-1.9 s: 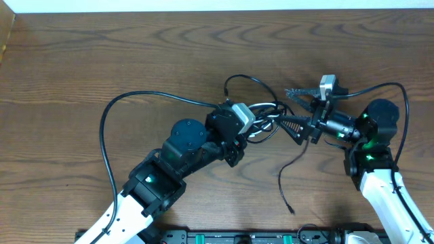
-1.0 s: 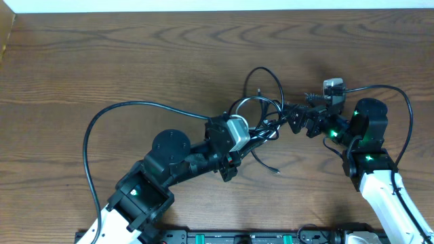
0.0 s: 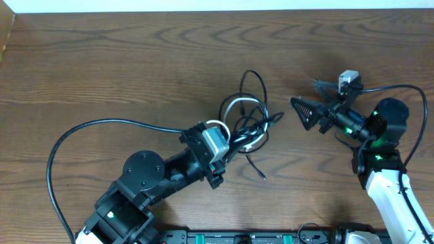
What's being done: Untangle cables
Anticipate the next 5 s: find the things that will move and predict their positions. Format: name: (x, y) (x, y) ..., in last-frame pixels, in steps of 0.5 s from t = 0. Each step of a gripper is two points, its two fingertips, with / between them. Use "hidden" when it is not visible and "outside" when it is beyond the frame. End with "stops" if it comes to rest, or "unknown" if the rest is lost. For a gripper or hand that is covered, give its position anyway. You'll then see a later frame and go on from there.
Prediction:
white cable: (239, 124) (248, 125) (256, 126) (260, 124) (243, 111) (229, 102) (198, 95) (163, 89) (181, 96) (252, 122) (263, 127)
black cable: (249, 119) (256, 123) (263, 128) (268, 130) (258, 117) (246, 109) (216, 102) (181, 96) (193, 104) (254, 130) (265, 134)
thin black cable: (252, 126) (257, 130) (262, 134) (266, 135) (263, 124) (253, 119) (221, 111) (183, 103) (191, 110) (250, 134) (261, 137)
robot's left gripper: (248, 134)/(249, 136) (248, 120)/(249, 121) (266, 133)/(268, 135) (260, 129)/(261, 130) (234, 108)/(236, 109) (202, 95)/(204, 95) (187, 94)/(189, 95) (136, 94)/(138, 94) (193, 94)/(195, 95) (254, 120)/(255, 121) (264, 122)/(265, 123)
robot's right gripper: (291, 100)/(311, 85) (277, 131)/(284, 97) (277, 104)/(297, 92) (297, 102)/(323, 104) (303, 102)/(328, 105) (302, 101)/(327, 104) (302, 101)/(327, 105) (314, 99)/(341, 106) (301, 96)/(325, 91) (287, 116)/(303, 91) (281, 142)/(285, 104)

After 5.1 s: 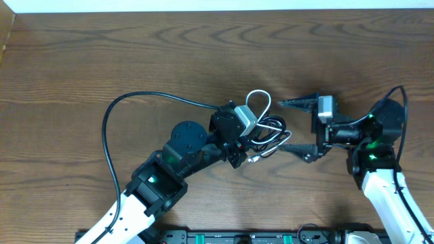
white cable: (264, 127) (262, 127) (276, 108) (290, 89) (293, 87) (289, 91) (283, 89) (279, 97) (288, 95) (304, 95) (316, 102)
black cable: (266, 134) (262, 136) (275, 121) (288, 106) (288, 104) (285, 107) (279, 107) (269, 116) (275, 115) (288, 114) (286, 117)
thin black cable: (262, 137) (259, 140) (268, 135) (277, 130) (277, 129) (275, 132) (263, 137) (233, 145) (233, 142) (235, 139) (217, 133)
robot's left gripper: (264, 121)/(265, 123) (262, 117)/(269, 125) (255, 115)/(272, 135) (251, 118)/(268, 137) (253, 93)/(273, 111) (272, 112)/(289, 129) (250, 166)/(262, 173) (204, 179)/(213, 183) (199, 179)/(205, 182) (195, 177)/(198, 178) (174, 158)/(176, 158)
robot's right gripper: (279, 146)/(280, 107) (273, 130)/(273, 130) (288, 103)/(288, 103) (297, 89)/(297, 89) (299, 87)/(299, 87) (292, 93)/(292, 93) (293, 93)/(293, 93) (304, 87)/(304, 87) (327, 77)/(327, 77) (350, 78)/(350, 78) (365, 85)/(365, 85)

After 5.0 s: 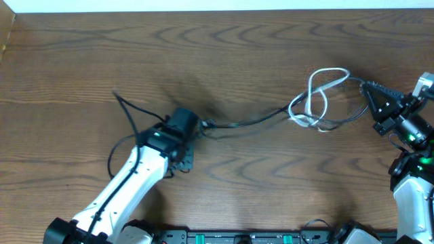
white cable: (316, 102) (288, 108) (261, 115) (244, 119) stops
black cable: (286, 117) (258, 120) (230, 123) (213, 125) stops
thin black cable: (217, 133) (201, 134) (185, 134) (175, 135) stops
robot's left gripper: (174, 158)/(176, 158) (153, 149)/(155, 148) (151, 149)/(155, 147) (150, 150)/(171, 141) (147, 133)/(170, 125) (161, 125)/(183, 121) (164, 128)/(188, 123) (166, 131)/(190, 125) stops
robot's right gripper: (365, 85)/(365, 85) (364, 91)/(364, 91) (363, 94)/(364, 94) (325, 98)/(336, 92) (295, 106)/(307, 95) (265, 113)/(274, 103) (257, 117)/(263, 112) (258, 123)/(267, 119) (262, 129)/(271, 128) (259, 127)/(268, 126) (259, 125)/(260, 125)

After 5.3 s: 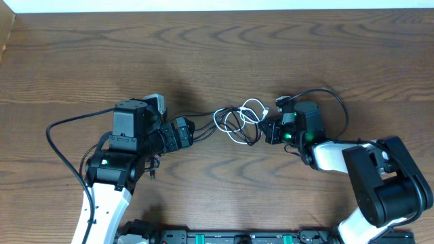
white cable: (242, 119) (247, 115) (255, 112) (279, 121) (288, 127) (286, 130) stops
black cable: (213, 126) (214, 126) (215, 126) (227, 131) (251, 127) stops
thin black cable: (175, 135) (176, 135) (180, 136) (197, 141) (221, 138) stops
robot's right gripper: (260, 125)/(260, 125) (264, 110)/(264, 110) (277, 96)/(277, 96) (327, 80)/(327, 80) (348, 72)/(348, 72) (328, 78)/(330, 77) (284, 102)/(309, 92) (290, 101)/(316, 100) (299, 108)/(321, 106) (286, 121)/(308, 118) (282, 126)/(296, 123)

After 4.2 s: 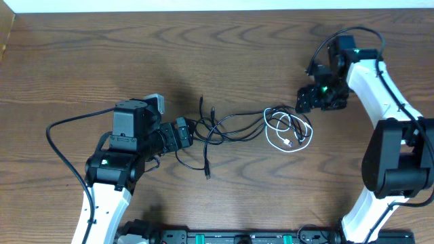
white cable: (286, 130) (285, 132) (284, 133) (280, 134) (288, 121) (292, 84) (279, 81) (280, 88) (283, 91) stops
black cable: (251, 127) (250, 127) (248, 127) (247, 128) (247, 123) (256, 102) (251, 99) (251, 101) stops
thin black cable: (221, 138) (220, 138) (219, 138) (218, 139) (221, 136) (224, 126) (225, 123) stops
robot's right gripper: (296, 111)/(318, 110) (283, 125)/(302, 121) (280, 126)/(291, 124) (281, 130)/(281, 130) (299, 102)/(299, 102) (300, 46)/(300, 46) (264, 22)/(264, 22) (245, 28)/(245, 28) (278, 41)/(294, 35) (285, 72)/(317, 65) (300, 84)/(332, 80)

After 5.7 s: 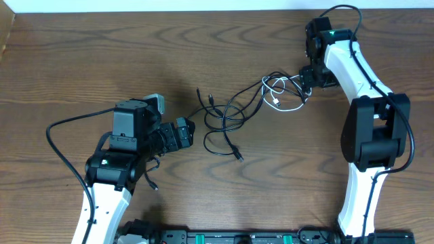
white cable: (285, 91) (305, 98) (313, 96) (334, 79) (332, 67) (322, 61) (301, 63) (283, 66) (272, 72) (245, 74) (221, 75)
black cable: (252, 102) (266, 107) (273, 106) (298, 91) (313, 84) (315, 81) (298, 82) (283, 84) (274, 88) (261, 91) (250, 94)
thin black cable: (225, 123) (231, 123) (237, 122) (256, 113) (264, 114) (266, 114) (261, 114) (257, 114) (254, 116) (251, 116) (249, 117)
robot's right gripper: (310, 89)/(335, 84) (350, 81)/(380, 66) (363, 67)/(391, 53) (387, 33)/(387, 33) outside outside outside outside outside (263, 20)/(263, 20) (219, 29)/(219, 29)

